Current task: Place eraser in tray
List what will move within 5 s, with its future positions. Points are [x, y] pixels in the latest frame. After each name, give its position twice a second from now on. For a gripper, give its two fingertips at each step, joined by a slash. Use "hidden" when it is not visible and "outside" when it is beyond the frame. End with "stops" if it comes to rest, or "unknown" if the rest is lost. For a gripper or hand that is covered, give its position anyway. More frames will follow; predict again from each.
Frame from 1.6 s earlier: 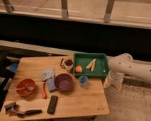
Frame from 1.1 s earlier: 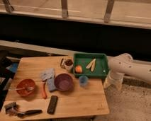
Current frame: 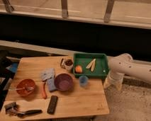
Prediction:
robot's right gripper: [106, 87]/[120, 89] [106, 87]/[120, 89] [96, 84]/[110, 84] [76, 84]/[90, 83] [62, 90]/[77, 86] [59, 92]/[73, 87] [41, 100]/[56, 92] [41, 102]/[55, 95] [42, 102]/[56, 95] [49, 101]/[62, 95] [50, 102]/[63, 98]

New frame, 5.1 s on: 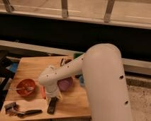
black rectangular eraser: [52, 105] [55, 104] [57, 103] [59, 101] [68, 92] [71, 82] [71, 81] [76, 69] [86, 62] [91, 61] [95, 61]
robot's right gripper: [50, 102]/[63, 98] [51, 103]/[59, 100] [55, 102]/[56, 101] [60, 98]/[61, 97] [69, 89]/[70, 89] [72, 79]/[73, 79] [73, 78]/[74, 78] [77, 66]/[78, 66] [88, 58]/[89, 58] [95, 59]/[96, 60] [96, 59]/[97, 60]

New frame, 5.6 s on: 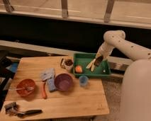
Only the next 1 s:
black rectangular eraser: [99, 60] [100, 63] [101, 65]
robot's right gripper: [101, 58]/[102, 59] [99, 61]/[106, 65] [97, 60]/[109, 68]

